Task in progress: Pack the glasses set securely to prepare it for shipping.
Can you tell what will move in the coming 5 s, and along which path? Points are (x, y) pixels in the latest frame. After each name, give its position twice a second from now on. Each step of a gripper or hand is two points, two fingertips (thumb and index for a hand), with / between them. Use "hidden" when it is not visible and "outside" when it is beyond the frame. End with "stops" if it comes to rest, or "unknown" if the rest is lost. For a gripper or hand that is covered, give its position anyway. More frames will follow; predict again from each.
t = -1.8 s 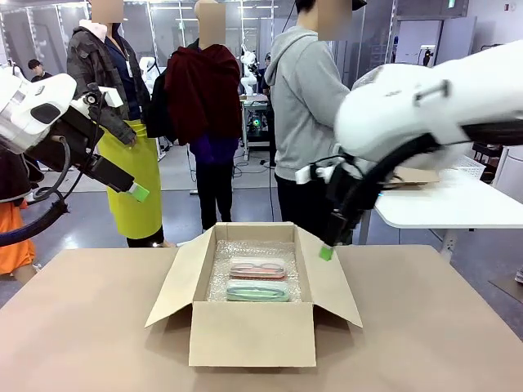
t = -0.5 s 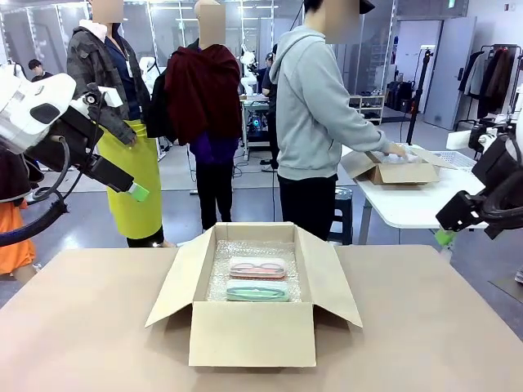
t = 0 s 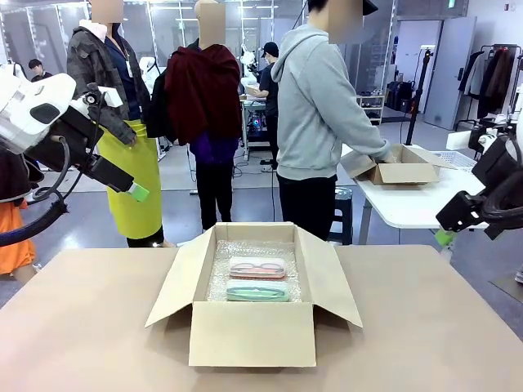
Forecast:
hand on the left: (390, 159)/(392, 167) (387, 161)/(389, 167) (387, 160)/(390, 167) (395, 156)/(392, 165) (394, 165)/(394, 174) (396, 168)/(395, 177) (395, 169)/(393, 179) stops
hand on the right: outside outside outside (373, 136)/(382, 138) outside (363, 143)/(370, 145) stops
robot's left gripper: (145, 197)/(125, 187) (144, 201)/(123, 193) (123, 225)/(100, 233) (135, 259)/(117, 277) (145, 271)/(130, 292) (160, 275)/(148, 298) (173, 272)/(164, 297) (174, 275)/(173, 282) (165, 268)/(165, 274) (168, 267)/(168, 267) (168, 267)/(168, 268)

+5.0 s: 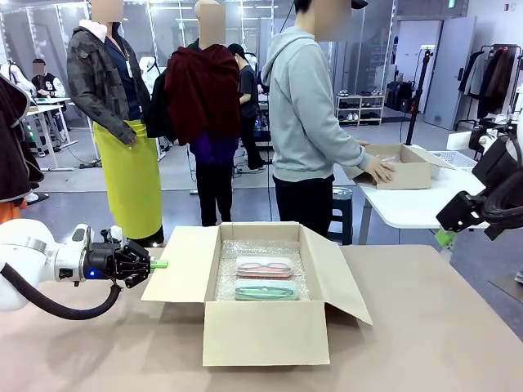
open cardboard box with glasses cases: (261, 287) (254, 286) (214, 282) (171, 284) (128, 287) (102, 288) stops
pink glasses case: (265, 268) (261, 267) (226, 265) (189, 266) (152, 267) (129, 268) stops
green glasses case: (266, 290) (261, 290) (224, 287) (183, 288) (142, 290) (118, 291) stops
open cardboard box with only bubble wrap: (393, 167) (393, 167) (393, 167) (392, 166) (392, 166) (391, 166) (390, 166) (389, 165) (385, 164) (384, 157) (375, 154)
clear bubble wrap sheet: (390, 165) (390, 165) (390, 165) (388, 165) (385, 164) (383, 164) (383, 164) (382, 163) (380, 161) (379, 157) hidden
hand on the left: (394, 169)/(391, 180) (394, 169)/(391, 180) (394, 169)/(391, 180) (388, 170)/(388, 181) (381, 171)/(384, 182) (376, 170)/(379, 181) (372, 167)/(373, 178) (370, 166)/(367, 175) (363, 164)/(360, 175) (357, 157)/(354, 171) (337, 149)/(333, 164)
hand on the right: (362, 144)/(369, 145) (362, 144)/(369, 145) (362, 144)/(369, 145) outside outside outside outside outside (347, 145)/(353, 148) (355, 142)/(361, 144) (366, 137)/(373, 139)
robot's left gripper: (168, 267)/(168, 268) (161, 267)/(161, 267) (123, 266)/(123, 267) (60, 263)/(60, 263) (15, 267)/(15, 268) (5, 269)/(5, 269) (5, 269)/(5, 269) (0, 256)/(3, 278) outside outside (16, 187)/(21, 189)

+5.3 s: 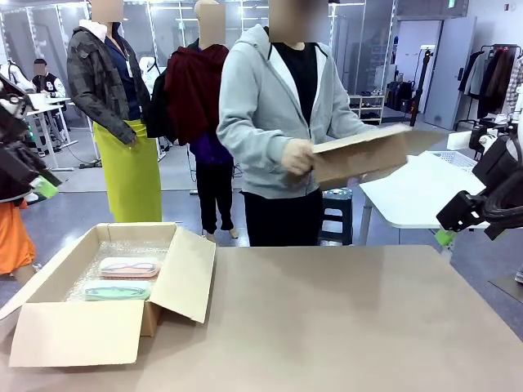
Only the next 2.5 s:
open cardboard box with only bubble wrap: (360, 157) (321, 201) (281, 245) (262, 268) (258, 279) (254, 287)
clear bubble wrap sheet: hidden hidden (261, 250) (260, 254) (258, 262) (256, 268)
hand on the left: (315, 148)/(311, 164) (274, 171)/(267, 182) (233, 194)/(223, 200) (219, 208)/(208, 213) (223, 215)/(212, 221) (226, 221)/(215, 228)
hand on the right: (373, 137)/(382, 141) (344, 176)/(354, 178) (315, 214)/(326, 214) (312, 227)/(322, 228) (328, 222)/(333, 228) (340, 219)/(342, 227)
robot's left gripper: (53, 195)/(58, 186) (94, 219)/(96, 199) stops

